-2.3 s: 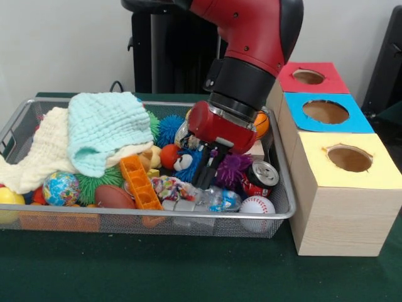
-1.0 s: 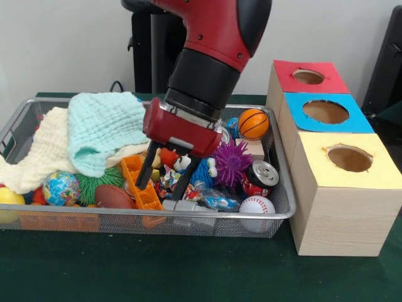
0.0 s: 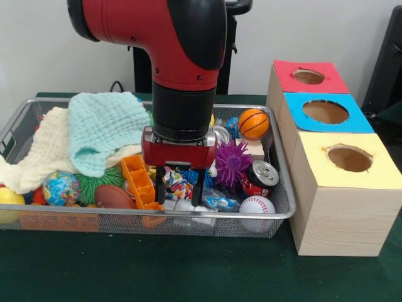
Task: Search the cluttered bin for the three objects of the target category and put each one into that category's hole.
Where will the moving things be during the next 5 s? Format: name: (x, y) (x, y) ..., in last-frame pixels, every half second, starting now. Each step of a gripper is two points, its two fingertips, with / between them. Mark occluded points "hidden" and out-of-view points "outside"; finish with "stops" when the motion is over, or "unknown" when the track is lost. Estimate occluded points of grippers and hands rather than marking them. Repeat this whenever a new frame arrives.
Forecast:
gripper: (185, 206)/(158, 204) (192, 207)/(164, 208) (199, 206)/(172, 208) (220, 181)/(196, 186) (227, 182)/(203, 188) (223, 192)/(199, 198) (221, 196)/(198, 202) (223, 200)/(201, 206) (223, 200)/(201, 206) (223, 200)/(202, 206) (219, 199)/(206, 203)

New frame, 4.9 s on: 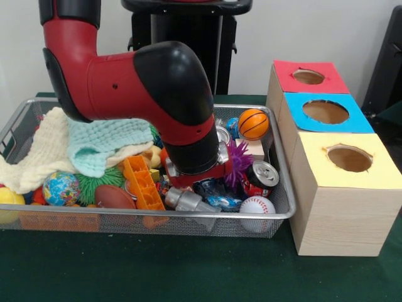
crushed clear plastic bottle with blue label: (217, 196) (217, 196) (215, 191) (201, 178) (180, 156) (181, 118) (231, 87) (294, 76) (298, 89) (307, 91) (313, 87)
gripper: (219, 199)/(206, 203) (218, 199)/(206, 204) (216, 195)/(203, 199) (204, 185)/(191, 188) (173, 156)/(158, 159) (166, 115)/(150, 116) (226, 75)/(208, 75) (288, 66)/(270, 67) (287, 87)/(271, 87) (299, 87)/(284, 86) (310, 80)/(296, 79)

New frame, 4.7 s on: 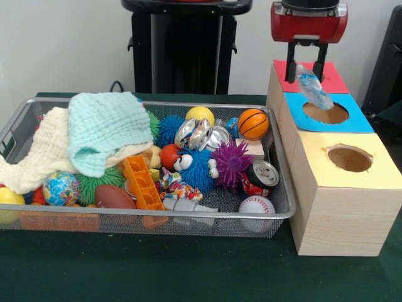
crushed clear plastic bottle with blue label: (313, 88) (312, 87) (318, 88) (321, 95) (321, 104) (321, 107) (321, 107) (321, 107) (328, 108) stops
gripper: (308, 83)/(293, 82) (306, 83)/(292, 82) (307, 86)/(293, 85) (322, 82)/(309, 82) (335, 79)/(311, 78) (328, 83)/(305, 82) (319, 83)/(299, 81) (305, 84)/(305, 84) (303, 100)/(303, 100) (300, 110)/(300, 110) (300, 110)/(300, 110)

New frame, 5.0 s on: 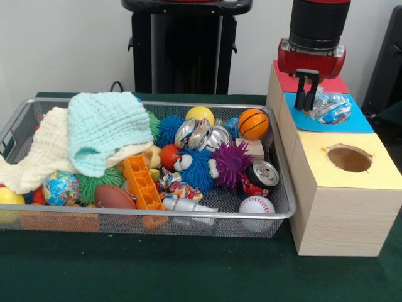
gripper: (300, 110)/(300, 110) (293, 101)/(293, 101) (295, 85)/(295, 85) (314, 81)/(314, 81) (319, 89)/(319, 89) (311, 110)/(311, 110) (324, 110)/(324, 110) (345, 93)/(345, 93) (337, 96)/(337, 96) (330, 101)/(330, 101) (326, 113)/(326, 113)

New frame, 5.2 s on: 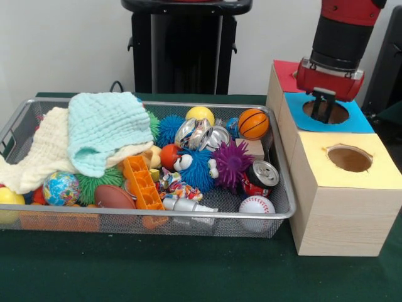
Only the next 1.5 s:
gripper: (315, 129)/(315, 129) (302, 139)/(302, 139) (314, 119)/(314, 119) (321, 98)/(321, 98)

